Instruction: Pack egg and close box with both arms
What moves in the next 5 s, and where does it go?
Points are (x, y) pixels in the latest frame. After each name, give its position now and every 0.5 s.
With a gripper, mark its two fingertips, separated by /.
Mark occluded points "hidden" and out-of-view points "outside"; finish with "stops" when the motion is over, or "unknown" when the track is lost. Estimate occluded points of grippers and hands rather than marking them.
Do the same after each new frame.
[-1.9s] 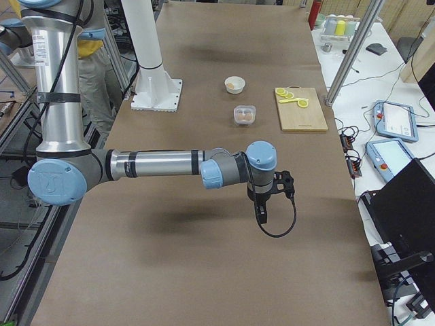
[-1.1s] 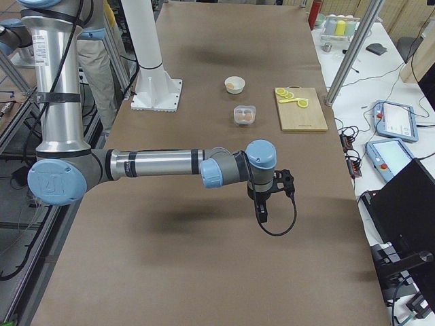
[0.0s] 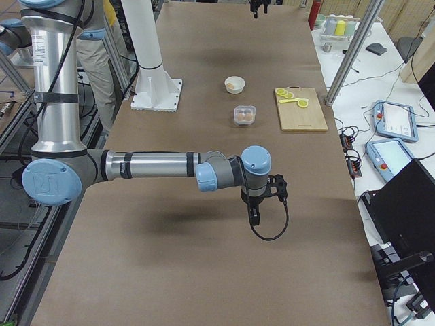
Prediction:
robot's left gripper: (265, 15)/(255, 20) (259, 36)/(249, 40) (251, 50)/(240, 54) (252, 58)/(241, 62) (250, 67)/(239, 70) (246, 74)/(237, 77) (244, 80)/(235, 82) (242, 81)/(233, 84) (242, 82)/(232, 84) (239, 83)/(230, 85) (237, 85)/(227, 87)

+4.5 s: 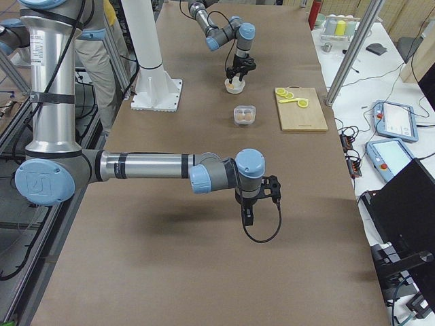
brown egg: (230, 86) (231, 86) (231, 86) (231, 86) (231, 86) (232, 86) (232, 86) (233, 86) (235, 86) (237, 85) (241, 83)

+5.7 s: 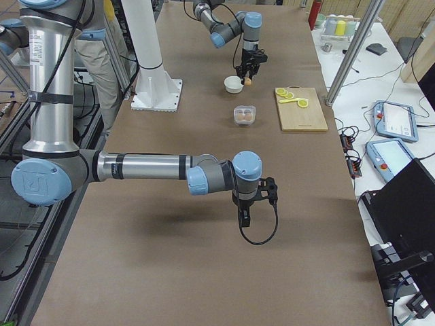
brown egg: (247, 81) (248, 91) (247, 98) (244, 102) (242, 106) (241, 108) stops
robot's left gripper: (249, 85)/(243, 86) (251, 95)/(245, 97) (247, 102)/(240, 104) (246, 105)/(239, 108) (245, 108)/(238, 110) (248, 105)/(235, 109) (259, 94)/(247, 99) (272, 63)/(262, 66) (273, 31)/(265, 34) (264, 10)/(259, 14) (255, 5)/(252, 9)
robot's right gripper: (241, 201)/(244, 223) (241, 200)/(243, 223) (241, 201)/(244, 223) (240, 201)/(243, 224) (240, 202)/(243, 224) (240, 202)/(243, 224) (240, 201)/(243, 224) (240, 199)/(244, 221) (241, 197)/(245, 218) (240, 194)/(245, 215) (241, 185)/(247, 206)

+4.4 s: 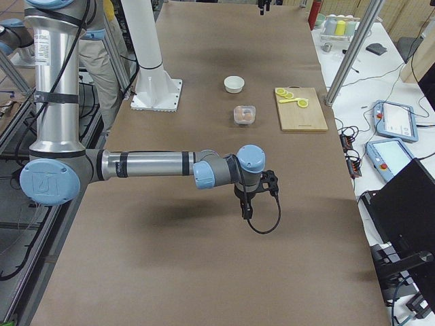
robot's left gripper: (267, 14)/(261, 17) (257, 5)/(253, 10) (254, 5)/(251, 9) (254, 2)/(251, 7) (254, 1)/(251, 6) (254, 0)/(251, 5) outside/(249, 4) stops
robot's right gripper: (241, 195)/(245, 216) (241, 189)/(246, 209) (242, 174)/(249, 194) (247, 150)/(250, 159) (242, 130)/(242, 130) (240, 122)/(240, 122) (244, 121)/(244, 121) (249, 121)/(249, 121) (250, 109)/(250, 109) (256, 97)/(256, 97) (262, 98)/(264, 104)

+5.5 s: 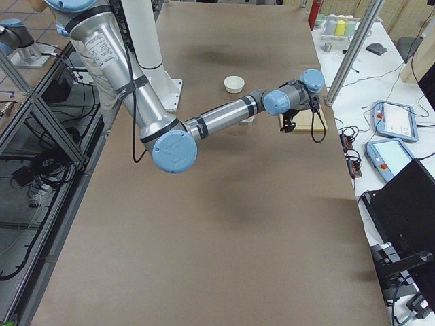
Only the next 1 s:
robot's right gripper: (276, 113)/(281, 130) (282, 154)/(290, 173) (272, 197)/(280, 218)

